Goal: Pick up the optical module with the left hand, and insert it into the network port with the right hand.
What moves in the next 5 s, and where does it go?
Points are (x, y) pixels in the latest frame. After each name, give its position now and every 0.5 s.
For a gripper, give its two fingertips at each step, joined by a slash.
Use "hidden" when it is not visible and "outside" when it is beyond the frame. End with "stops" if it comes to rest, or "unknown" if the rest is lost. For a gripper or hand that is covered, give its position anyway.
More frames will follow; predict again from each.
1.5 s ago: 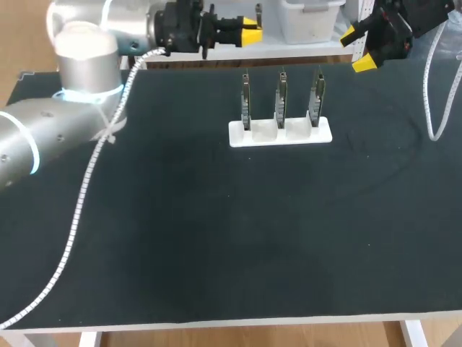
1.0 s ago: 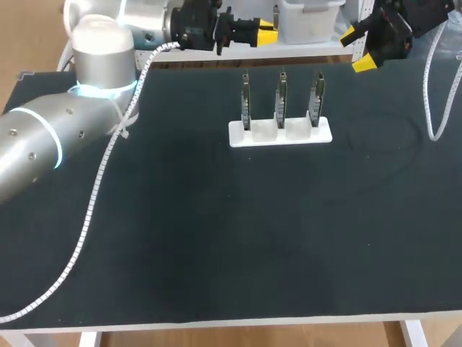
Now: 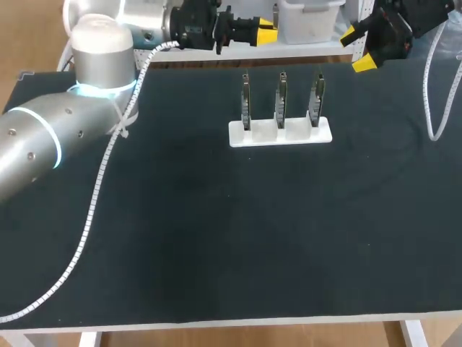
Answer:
small metal optical module: (276, 20) (287, 21) (298, 22) (300, 18) (304, 17) (318, 23) (326, 27) (326, 30) (327, 36) (328, 39) (330, 39)
robot's left gripper: (277, 31)/(277, 35) (289, 39)/(288, 42) (300, 34)/(300, 37) (306, 36)/(306, 39) (302, 26)/(303, 29) (318, 36)/(319, 38) (327, 39)/(327, 42) (326, 42)/(327, 45) (327, 49)/(328, 52) stops

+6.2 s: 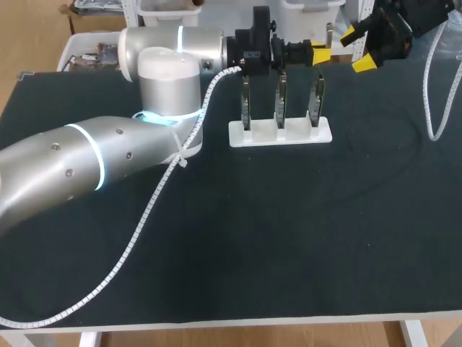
robot's right gripper: (353, 67)/(341, 44) (353, 67)/(341, 44) (353, 67)/(341, 44) (353, 60)/(341, 37) (350, 48)/(337, 24) (341, 41)/(329, 16) (336, 41)/(323, 15) (329, 44)/(317, 18) (330, 43)/(318, 17) (327, 36)/(320, 22) (323, 31)/(321, 26)

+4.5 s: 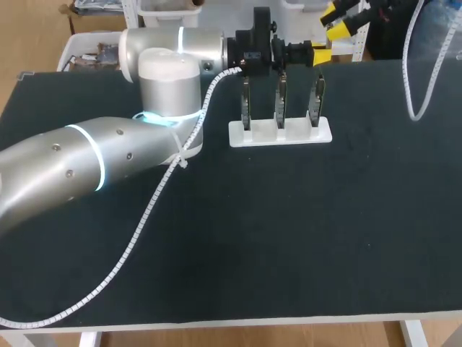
robot's left gripper: (328, 51)/(329, 54) (328, 51)/(329, 54) (327, 46)/(331, 59) (325, 43)/(332, 63) (313, 35)/(320, 57) (301, 35)/(309, 56) (296, 45)/(305, 65) stops

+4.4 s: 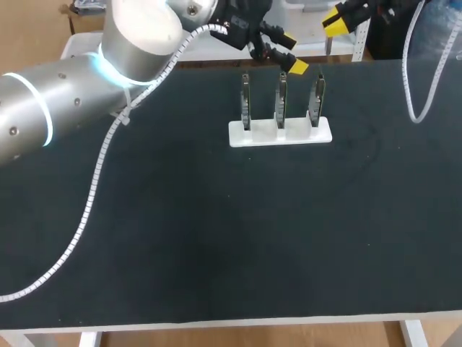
small metal optical module: (329, 39) (328, 39) (327, 39) (327, 43) (328, 46) (326, 50) (324, 53) (323, 56) (322, 60) (321, 63) (321, 65)
robot's right gripper: (325, 31)/(323, 27) (324, 30)/(322, 26) (327, 34)/(325, 29) (327, 36)/(325, 32) (323, 38)/(321, 34) (324, 44)/(322, 40) (322, 46)/(320, 42) (321, 49)/(319, 46) (319, 52)/(317, 48) (319, 55)/(317, 51) (319, 57)/(317, 53)

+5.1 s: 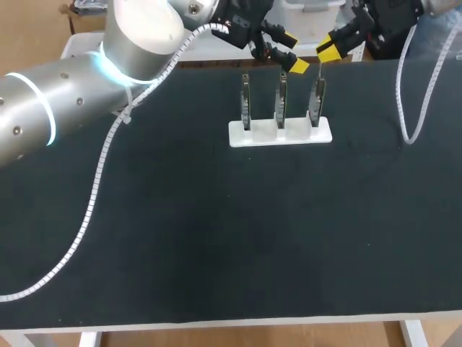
small metal optical module: (321, 65) (321, 67) (321, 69) (321, 70) (321, 70) (321, 70) (321, 70) (321, 70) (321, 71) (321, 75) (321, 78)
robot's right gripper: (319, 57)/(317, 53) (320, 58)/(318, 55) (322, 62)/(315, 46) (332, 54)/(324, 37) (336, 46)/(335, 43) (334, 43)/(334, 43) (324, 43)/(324, 43) (317, 49)/(317, 48) (318, 52)/(318, 52) (317, 57)/(317, 57) (317, 63)/(317, 63)

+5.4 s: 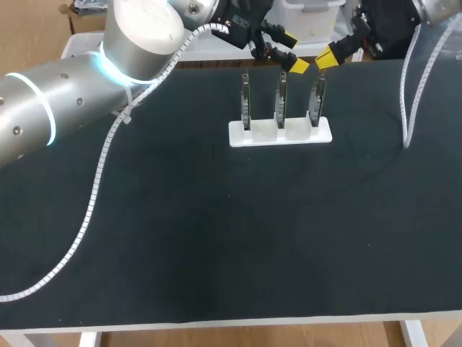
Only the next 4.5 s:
robot's right gripper: (317, 64)/(317, 64) (318, 66)/(318, 66) (318, 67)/(318, 67) (317, 68)/(317, 68) (316, 68)/(316, 68) (314, 62)/(314, 62) (322, 47)/(322, 47) (344, 46)/(344, 46) (347, 48)/(347, 48) (349, 45)/(349, 44)

